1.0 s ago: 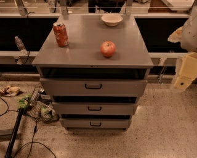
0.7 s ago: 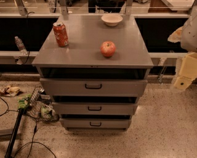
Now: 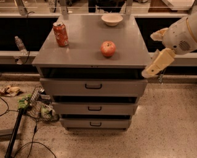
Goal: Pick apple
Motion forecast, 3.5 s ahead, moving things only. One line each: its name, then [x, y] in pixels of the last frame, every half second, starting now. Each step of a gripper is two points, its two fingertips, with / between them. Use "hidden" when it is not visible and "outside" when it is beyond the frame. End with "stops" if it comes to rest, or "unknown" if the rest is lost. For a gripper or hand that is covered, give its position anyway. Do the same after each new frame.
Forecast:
red apple: [108, 49] [108, 49] [108, 49] [108, 49] [108, 49] [105, 49] [105, 48] [110, 37]
robot gripper: [144, 75]/[151, 36] [129, 67]/[140, 34] [114, 60]/[128, 32] [102, 55]/[119, 33] [96, 58]/[112, 38] [96, 56]/[106, 42] [96, 53]/[105, 41] [100, 44]/[109, 30]

